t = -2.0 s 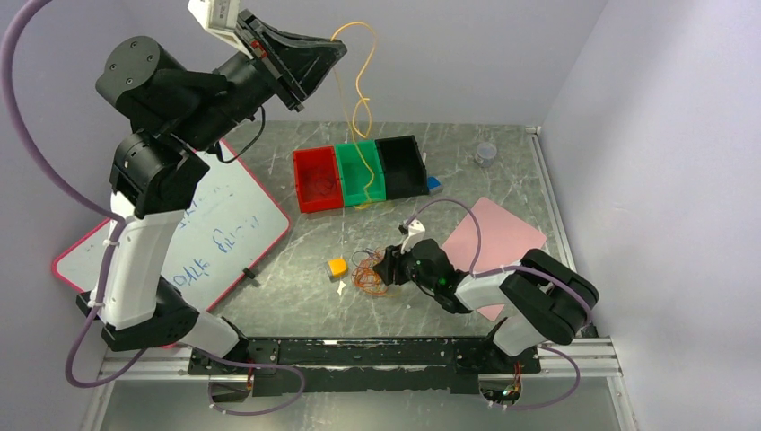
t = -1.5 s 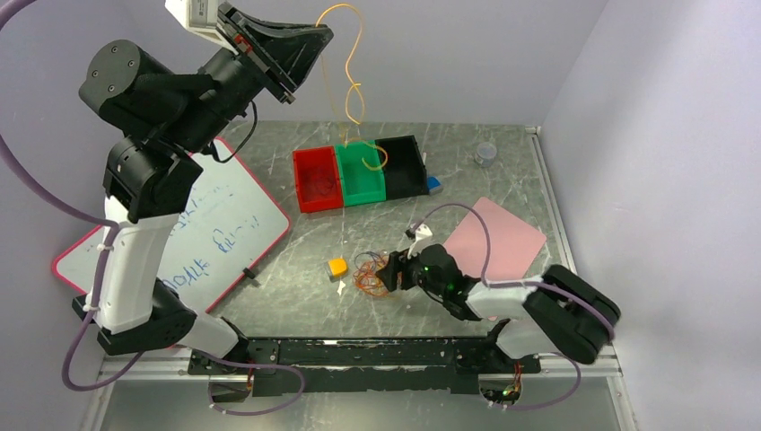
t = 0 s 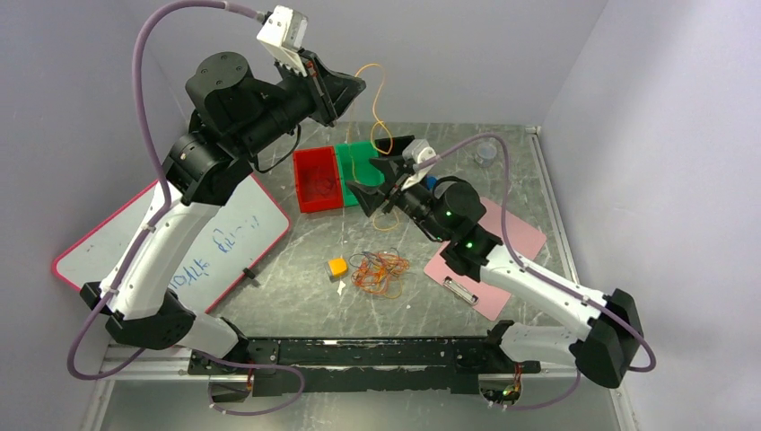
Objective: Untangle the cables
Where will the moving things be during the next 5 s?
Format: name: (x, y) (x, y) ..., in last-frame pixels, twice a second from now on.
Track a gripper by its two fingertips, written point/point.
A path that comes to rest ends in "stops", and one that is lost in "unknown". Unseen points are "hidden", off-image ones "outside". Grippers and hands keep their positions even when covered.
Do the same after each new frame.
yellow cable: (373, 143) (374, 141) (376, 146) (377, 163) (397, 171) (417, 180) (414, 169) (412, 162) (409, 161) (404, 163) (404, 168)
robot's left gripper: (366, 83)/(366, 83) (366, 83)/(366, 83) (345, 80)/(348, 80) (331, 116)/(351, 114) (306, 142)/(329, 143) (290, 183)/(314, 186) (297, 197)/(319, 198) (298, 199)/(318, 201) (294, 197)/(314, 198) stops
robot's right gripper: (346, 180)/(368, 159) (334, 157)/(347, 146) (351, 165)/(351, 165) (358, 181)/(358, 181) (400, 160)/(400, 160) (401, 140)/(401, 140) (394, 122)/(394, 122) (390, 124)/(390, 124) (383, 109)/(383, 109) (383, 123)/(383, 123) (386, 156)/(387, 156)

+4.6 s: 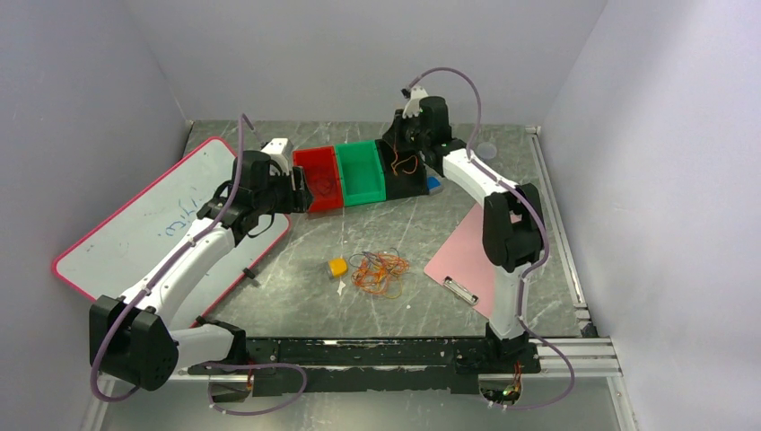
robot's right gripper: (384, 137)/(384, 137) (386, 155)/(390, 154) (394, 152)/(410, 151) (375, 145)/(391, 141) (380, 137)/(393, 139) (387, 112)/(395, 117) (386, 106)/(405, 112) (367, 134)/(376, 135) (369, 179)/(389, 183) (383, 211)/(406, 212) (388, 238)/(411, 235)

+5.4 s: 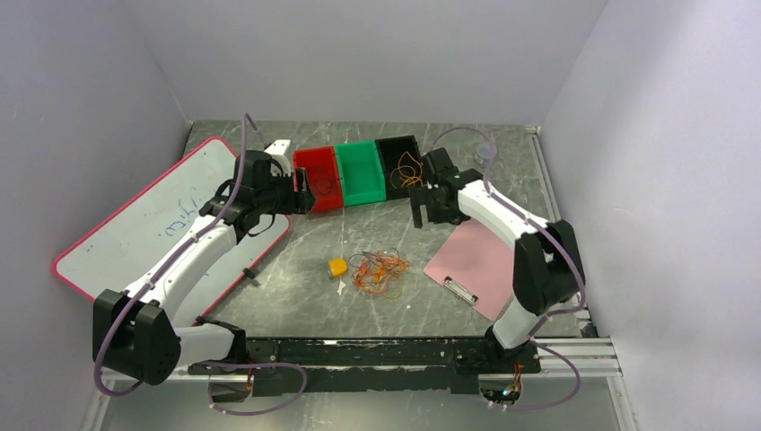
robot's right gripper: (420, 226)/(452, 222) (419, 198)/(448, 196) (411, 202)/(429, 199) (417, 201)/(419, 200) (410, 169)/(411, 169) (388, 164)/(388, 164) (401, 160)/(408, 160) (403, 154)/(416, 153) (417, 179)/(433, 178) (425, 205)/(443, 204) (427, 199)/(448, 199)

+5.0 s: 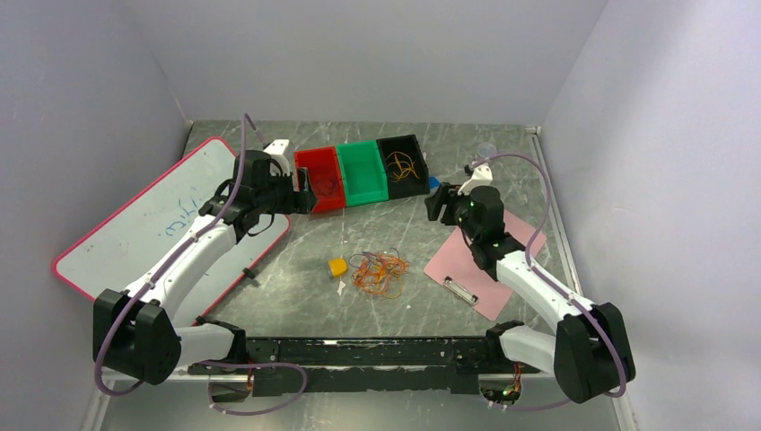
robot's left gripper: (291, 198)/(316, 200) (291, 198)/(316, 200) (291, 198)/(316, 200) (290, 198)/(315, 199) (290, 198)/(315, 199) (290, 198)/(315, 199) (289, 198)/(315, 199) (295, 200)/(318, 201) (328, 227)/(352, 232) (365, 242)/(389, 257) (373, 247)/(392, 260)
robot's right gripper: (427, 199)/(448, 199) (430, 198)/(451, 200) (428, 198)/(450, 198) (427, 200)/(448, 199) (426, 201)/(448, 201) (426, 203)/(448, 202) (426, 204)/(448, 204) (399, 220)/(419, 218) (403, 240)/(422, 240) (411, 244)/(430, 247) (412, 249)/(431, 252)

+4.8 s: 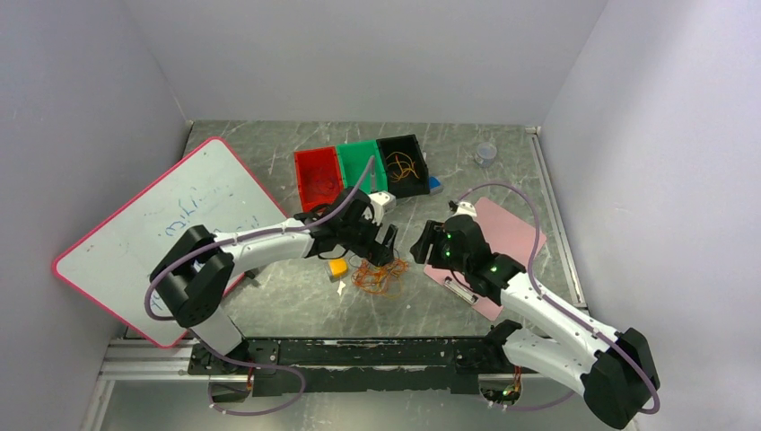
yellow cable: (382, 276) (378, 274) (374, 271) (373, 270) (374, 270) (375, 268) (378, 254) (391, 235) (411, 207) (435, 188) (461, 176)
orange cable bundle: (378, 274) (372, 272) (367, 270) (364, 269) stops
robot's left gripper: (371, 245)/(393, 260) (375, 258)/(382, 263) (360, 259)/(360, 259) (354, 261)/(354, 261) stops
robot's right gripper: (412, 248)/(431, 251) (412, 250)/(431, 252) (408, 253)/(426, 255) (394, 259)/(410, 260) (387, 252)/(398, 252) (388, 251)/(390, 251) (396, 231)/(396, 231) (417, 196)/(417, 196) (445, 159)/(445, 159) (495, 123)/(495, 123) (527, 111)/(527, 111)

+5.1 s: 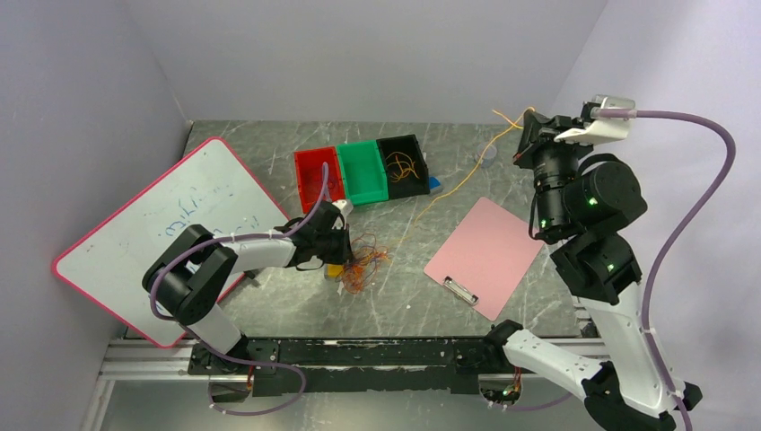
yellow cable: (466, 174) (463, 188) (454, 214) (444, 240) (427, 259) (412, 273) (409, 276) (405, 275) (401, 274) (401, 267) (402, 258)
robot's right gripper: (531, 110)/(531, 110) (558, 93)/(558, 93) (536, 98)/(536, 98) (504, 161)/(504, 161) (508, 180)/(522, 187) (464, 191)/(481, 196) (386, 266)/(402, 261) (384, 286)/(399, 281) (390, 291)/(398, 288) (401, 278)/(401, 278) (416, 251)/(416, 251)

